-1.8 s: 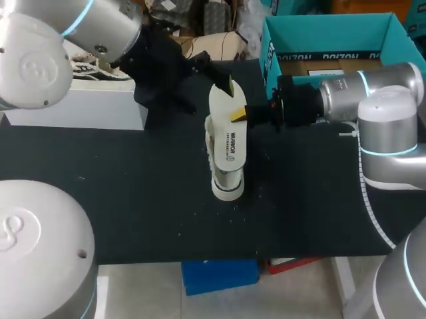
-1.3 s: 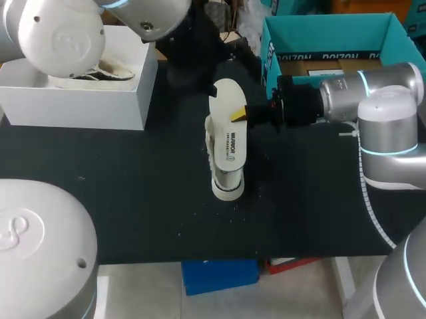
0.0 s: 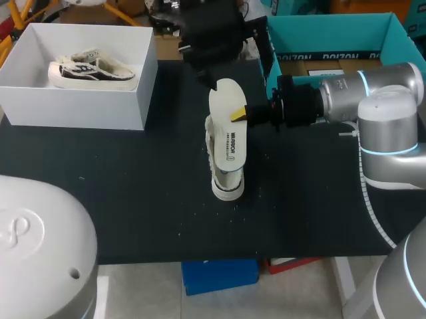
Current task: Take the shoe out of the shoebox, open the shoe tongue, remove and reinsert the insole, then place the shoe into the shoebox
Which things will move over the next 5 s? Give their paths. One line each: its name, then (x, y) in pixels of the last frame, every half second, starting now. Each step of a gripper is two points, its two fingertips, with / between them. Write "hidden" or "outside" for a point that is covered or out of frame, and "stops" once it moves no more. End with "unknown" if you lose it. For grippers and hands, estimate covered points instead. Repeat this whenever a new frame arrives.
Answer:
robot's left gripper: (267, 74)/(221, 87) (268, 82)/(221, 90) (262, 80)/(216, 85) (252, 63)/(210, 66) (248, 40)/(209, 41) (249, 28)/(211, 28) (253, 30)/(215, 31) (255, 60)/(213, 61) (262, 99)/(218, 99) (270, 109)/(225, 111) (248, 101)/(205, 109)

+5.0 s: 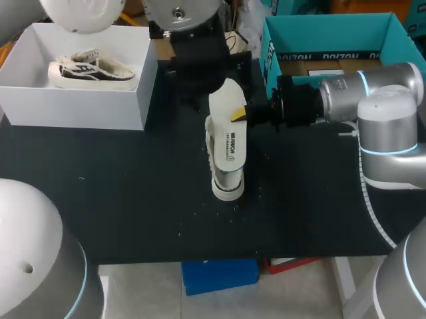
white insole: (228, 124) (228, 124) (228, 124) (228, 124) (228, 124) (228, 124) (228, 124) (228, 125) (229, 125) (218, 141) (203, 163)
robot's left gripper: (248, 101)/(205, 109) (229, 100)/(193, 115) (216, 100)/(192, 121) (193, 117)/(181, 143) (178, 134)/(179, 158) (190, 141)/(193, 160) (204, 137)/(206, 152) (227, 130)/(228, 138) (235, 130)/(235, 131) (222, 146)/(222, 147) (208, 172)/(207, 174)
robot's right gripper: (230, 119)/(230, 120) (230, 119)/(230, 120) (230, 119)/(230, 120) (230, 119)/(230, 120) (230, 119)/(230, 120) (230, 119)/(230, 120) (230, 119)/(230, 120) (230, 119)/(230, 120) (230, 118)/(231, 120) (236, 106)/(244, 122) (251, 108)/(269, 117)

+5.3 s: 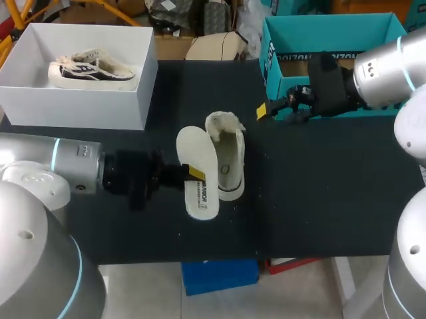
white insole: (198, 172) (197, 171) (197, 170) (200, 175) (205, 183) (211, 188) (217, 180) (223, 171) (227, 165) stops
robot's left gripper: (203, 178)/(203, 180) (203, 176)/(202, 178) (202, 177)/(201, 179) (204, 179)/(203, 181) (205, 189)/(204, 191) (215, 195)/(214, 197) (226, 189)/(225, 191) (229, 177)/(227, 179) (229, 164)/(227, 166) (236, 155)/(225, 170) (234, 168)/(225, 180)
robot's right gripper: (258, 115)/(281, 121) (260, 119)/(285, 124) (278, 138)/(304, 144) (291, 149)/(316, 154) stops

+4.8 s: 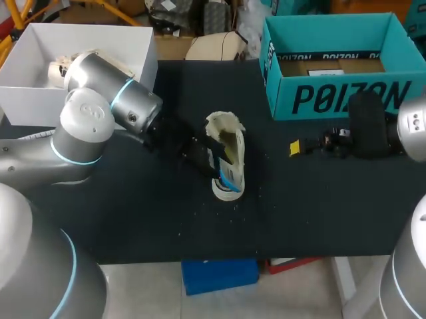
white insole: (229, 165) (229, 165) (229, 162) (228, 156) (229, 152) (229, 152) (229, 155) stops
robot's left gripper: (233, 163)/(224, 175) (234, 172)/(226, 181) (230, 177)/(228, 179) (229, 170)/(227, 172) (227, 165)/(226, 167) (230, 169)/(228, 170) (236, 172)/(223, 181) (233, 171)/(221, 179) (232, 174)/(226, 177) (229, 176)/(228, 176) (233, 187)/(223, 193)

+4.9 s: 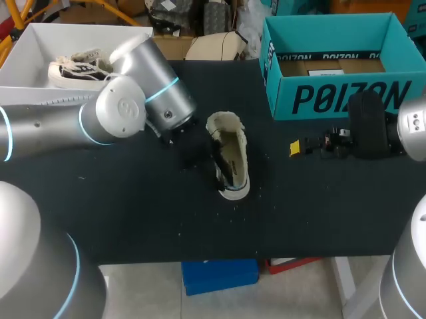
robot's left gripper: (231, 188)/(225, 191) (234, 169)/(223, 175) (227, 175)/(227, 175) (228, 181)/(228, 181) (241, 178)/(241, 178) (234, 126)/(234, 126) (216, 94)/(216, 94) (233, 119)/(233, 119) (227, 130)/(227, 130) (236, 138)/(236, 138) (230, 123)/(230, 123)

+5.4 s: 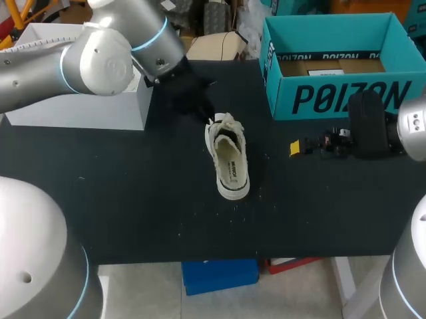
robot's left gripper: (215, 121)/(213, 121) (211, 120)/(187, 131) (215, 117)/(183, 131) (215, 118)/(183, 132) (212, 109)/(182, 129) (176, 116)/(155, 141) (148, 119)/(137, 147) stops
robot's right gripper: (292, 150)/(318, 154) (292, 150)/(318, 154) (292, 150)/(318, 154) (292, 150)/(318, 154) (292, 150)/(318, 154) (292, 150)/(318, 154) (292, 150)/(318, 154) (293, 147)/(319, 153) (274, 134)/(304, 135) (246, 124)/(280, 117) (225, 122)/(258, 115)

